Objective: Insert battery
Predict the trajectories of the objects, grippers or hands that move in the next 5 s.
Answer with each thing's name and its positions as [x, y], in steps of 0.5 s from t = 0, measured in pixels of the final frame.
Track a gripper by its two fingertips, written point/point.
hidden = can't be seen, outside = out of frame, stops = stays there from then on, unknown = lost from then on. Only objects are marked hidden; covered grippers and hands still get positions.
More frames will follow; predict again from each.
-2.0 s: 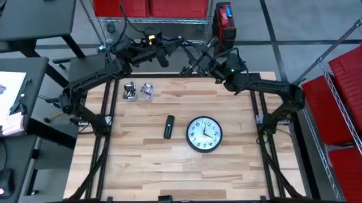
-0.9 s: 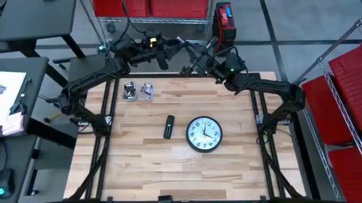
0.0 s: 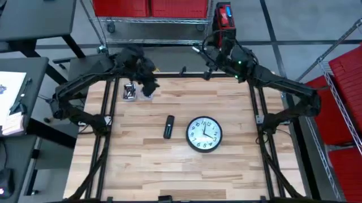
small cylindrical battery: [196, 50] [203, 60] hidden hidden hidden [189, 86] [177, 115] hidden hidden hidden hidden
left gripper: [159, 86]/[158, 75] [158, 107]/[159, 101] [165, 129]/[173, 125] [166, 130]/[169, 126] [167, 131]/[166, 126] [163, 130]/[160, 125] [152, 125]/[149, 119] [155, 133]/[152, 125] [159, 134]/[155, 126] [164, 134]/[160, 127] [167, 133]/[163, 127]
right gripper: [197, 53]/[200, 50] [203, 62]/[205, 59] [201, 64]/[203, 61] [199, 69]/[201, 66] [197, 73]/[198, 70] [192, 87]/[192, 84] [180, 116]/[179, 113] [174, 125]/[173, 122] [172, 127]/[171, 124] [171, 127]/[170, 124] [174, 112]/[173, 108]

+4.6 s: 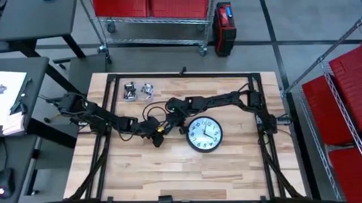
small cylindrical battery: hidden hidden [174, 87] [175, 89] [175, 90] [176, 92] [174, 105] hidden [168, 122] [167, 122] hidden
left gripper: [165, 134]/[161, 127] [167, 133]/[163, 127] [169, 131]/[165, 126] [167, 130]/[164, 124] [166, 129]/[163, 123] [165, 127]/[163, 121] [153, 124]/[150, 116] [145, 123]/[144, 116] [147, 126]/[145, 118] [155, 129]/[153, 121] [161, 128]/[159, 121]
right gripper: [171, 127]/[170, 123] [174, 108]/[173, 105] [178, 89]/[177, 86] [178, 90]/[177, 87] [178, 92]/[178, 88] [179, 93]/[178, 90] [175, 109]/[174, 106] [170, 121]/[169, 117] [170, 123]/[169, 120] stops

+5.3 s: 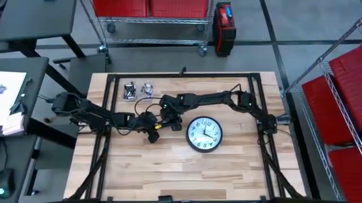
right gripper: [168, 123]/[167, 120] [169, 116]/[168, 113] [171, 118]/[170, 115] [177, 118]/[176, 114] [176, 122]/[175, 118] [175, 123]/[174, 120] stops

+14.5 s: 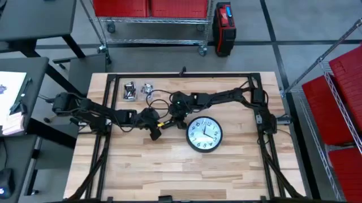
right gripper: [173, 122]/[171, 120] [173, 122]/[172, 120] [173, 122]/[172, 120] [173, 122]/[172, 120] [172, 122]/[171, 120] [171, 123]/[170, 120] [171, 122]/[170, 119] [171, 120]/[170, 117] [172, 113]/[171, 111] [172, 116]/[171, 113] [171, 119]/[170, 116]

